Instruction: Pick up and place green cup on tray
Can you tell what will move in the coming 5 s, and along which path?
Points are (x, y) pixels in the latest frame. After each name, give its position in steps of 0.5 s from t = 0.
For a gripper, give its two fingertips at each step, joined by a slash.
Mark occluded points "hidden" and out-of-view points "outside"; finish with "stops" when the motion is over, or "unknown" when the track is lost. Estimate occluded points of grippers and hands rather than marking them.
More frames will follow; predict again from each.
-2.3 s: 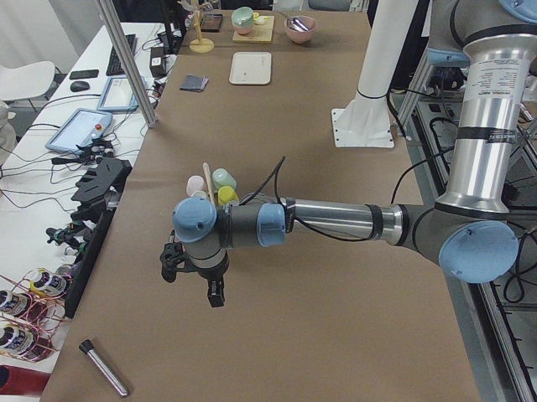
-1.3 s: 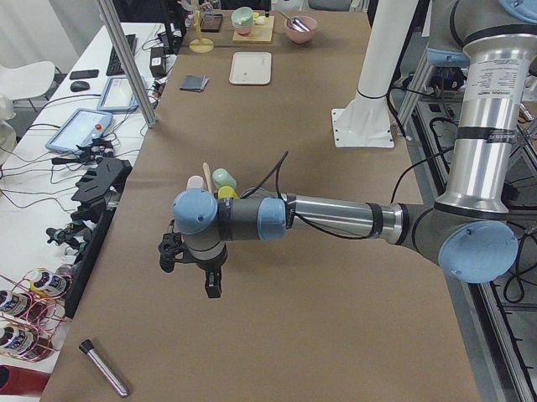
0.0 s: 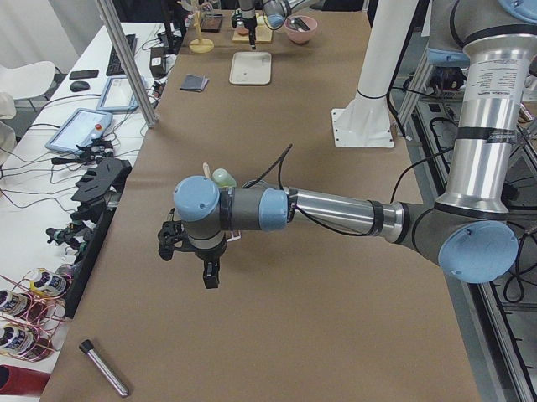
cream rectangular tray: (251, 68) (251, 68) (251, 68) (251, 68) (251, 68) (251, 68) (250, 67) (249, 66) (248, 65) (247, 71) (246, 86)
robot's left gripper: (215, 282)/(217, 250) (215, 281)/(217, 250) (214, 274)/(217, 243) (225, 239)/(230, 211) (241, 191)/(247, 168) (251, 155)/(260, 137) (248, 143)/(268, 138) (248, 137)/(270, 143) (241, 133)/(260, 149) (240, 142)/(255, 159) (236, 155)/(249, 172)
robot's right gripper: (255, 49)/(255, 41) (257, 50)/(257, 42) (256, 52)/(256, 45) (255, 53)/(255, 47) (254, 55)/(255, 49) (255, 54)/(255, 52) (255, 54)/(255, 52) (254, 53)/(254, 52) (252, 49)/(252, 49) (249, 46)/(249, 46) (242, 53)/(242, 53)

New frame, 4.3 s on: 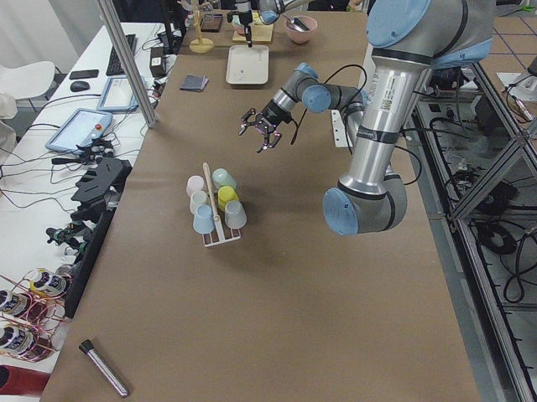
cream rectangular tray: (248, 64) (246, 79) (245, 93) (246, 107) (254, 122) (262, 134) stops
robot's left gripper: (240, 137)/(257, 153) (238, 149)/(252, 165) (233, 160)/(246, 176) (230, 163)/(242, 179) (227, 168)/(238, 183) (225, 174)/(236, 189) (222, 175)/(233, 190) (219, 173)/(230, 188) (215, 173)/(226, 188) stops
robot's right gripper: (251, 47)/(251, 47) (245, 47)/(245, 46) (243, 65)/(243, 65) (250, 87)/(250, 87) (261, 106)/(261, 105) (267, 113)/(267, 112) (267, 112)/(267, 111) (267, 111)/(267, 110) (258, 104)/(260, 100) (253, 85)/(255, 80) (260, 64)/(260, 60)

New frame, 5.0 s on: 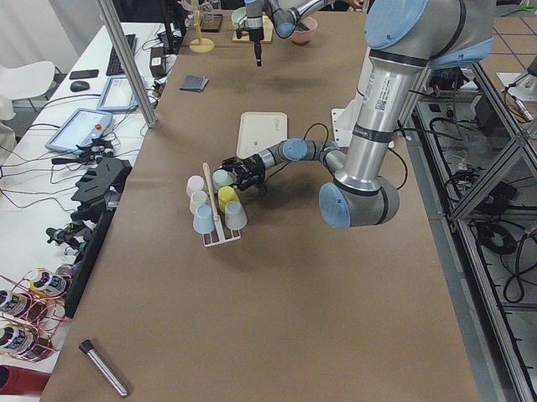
green cup: (224, 179) (223, 178) (222, 177) (219, 170) (219, 156) (223, 140) (232, 126) (240, 114) (246, 113) (251, 114) (255, 117)
robot's left gripper: (215, 174)/(225, 189) (214, 175)/(225, 190) (213, 176)/(222, 190) (212, 172)/(219, 183) (211, 153)/(217, 165) (209, 131)/(215, 148) (217, 116)/(224, 131) (233, 111)/(245, 113) (243, 114)/(255, 110) (248, 118)/(260, 113) (256, 124)/(267, 119)
robot's right gripper: (260, 65)/(260, 61) (259, 46)/(258, 42) (261, 27)/(260, 21) (266, 12)/(266, 6) (271, 5)/outside (273, 3)/outside (275, 2)/outside stops

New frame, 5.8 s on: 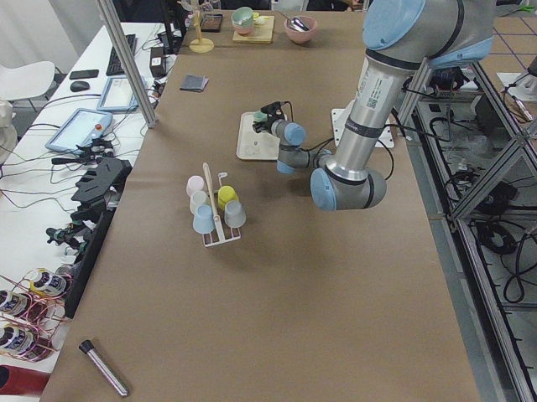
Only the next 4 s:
robot's left gripper: (255, 122)/(267, 117) (254, 122)/(269, 115) (254, 117)/(270, 110) (241, 105)/(258, 99) (203, 110)/(219, 104) (171, 146)/(185, 133) (180, 199)/(187, 177) (195, 245)/(194, 219) (227, 297)/(226, 266)

